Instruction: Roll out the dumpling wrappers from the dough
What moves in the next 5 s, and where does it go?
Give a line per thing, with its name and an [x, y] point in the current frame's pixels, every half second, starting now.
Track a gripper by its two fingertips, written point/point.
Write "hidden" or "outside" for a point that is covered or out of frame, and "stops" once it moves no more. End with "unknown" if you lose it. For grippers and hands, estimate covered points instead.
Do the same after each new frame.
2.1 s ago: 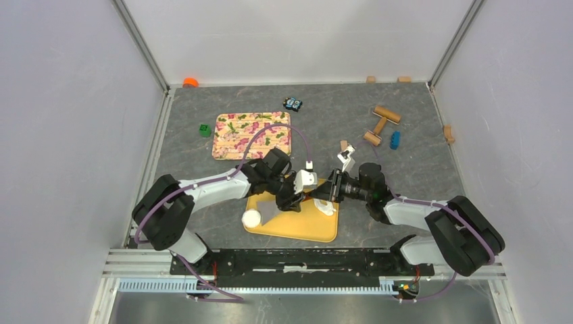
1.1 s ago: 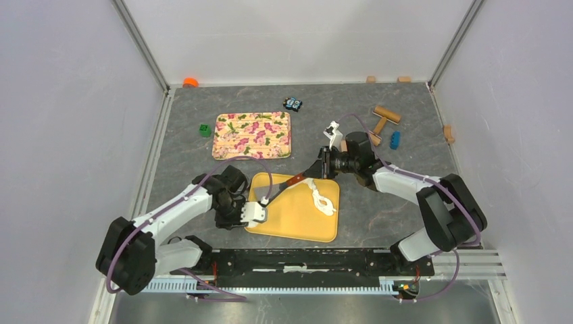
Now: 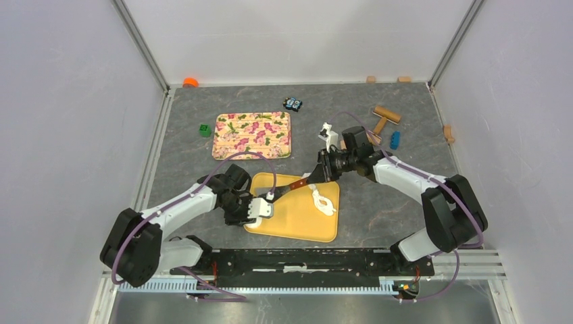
yellow cutting board: [293, 208] [293, 208] [293, 208] [293, 208] [297, 212] [297, 212] [300, 211] [302, 211] [304, 210] [306, 207] [307, 207]
round white dough wrapper: [252, 218] [252, 218] [252, 218] [252, 219] [255, 220] [255, 219] [260, 219] [263, 219] [265, 219] [266, 217] [265, 212]
metal spatula with wooden handle: [287, 188] [290, 189] [297, 197] [294, 200] [292, 205] [290, 208] [293, 211] [295, 212] [296, 211] stops
robot's left gripper: [243, 216]/[242, 224] [246, 200]/[245, 211] [244, 207]/[243, 217] [244, 216]/[242, 225] [246, 216]/[244, 225] [247, 215]/[245, 226] [252, 212]/[249, 226] [251, 210]/[248, 221] [252, 212]/[251, 218] [259, 214]/[257, 223] [259, 201]/[257, 216]
robot's right gripper: [308, 182]/[310, 182] [308, 181]/[310, 181] [316, 186]/[318, 187] [308, 192]/[310, 192] [308, 198]/[310, 198] [307, 201]/[308, 201] [312, 205]/[313, 205] [315, 207]/[316, 208] stops

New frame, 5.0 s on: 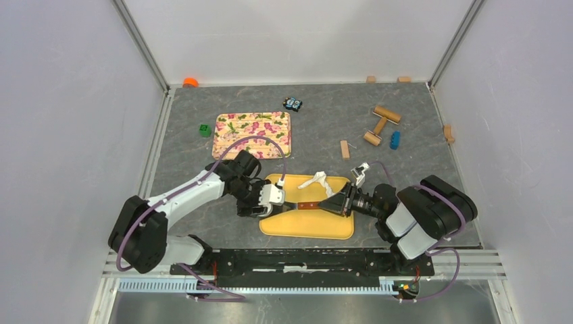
round white dough wrapper: [265, 211] [265, 209] [265, 204] [265, 199] [266, 187] [259, 160] [251, 125] [248, 127] [244, 130] stops
metal spatula with wooden handle: [296, 207] [297, 207] [299, 204] [300, 200] [301, 190] [293, 165] [285, 128] [293, 119] [301, 110] [326, 132] [340, 145]
robot's left gripper: [259, 200]/[256, 216] [264, 196]/[262, 213] [266, 182]/[264, 201] [259, 175]/[260, 193] [251, 169]/[254, 186] [241, 163]/[246, 180] [233, 163]/[239, 179] [231, 164]/[238, 180] [230, 164]/[237, 180] stops
robot's right gripper: [316, 205]/[317, 206] [316, 206]/[317, 206] [317, 204]/[318, 206] [320, 199]/[321, 200] [322, 193]/[322, 194] [313, 165]/[313, 167] [301, 130]/[301, 131] [298, 127]/[300, 128] [306, 119]/[309, 119] [345, 154]/[348, 152] [341, 159]/[342, 156]

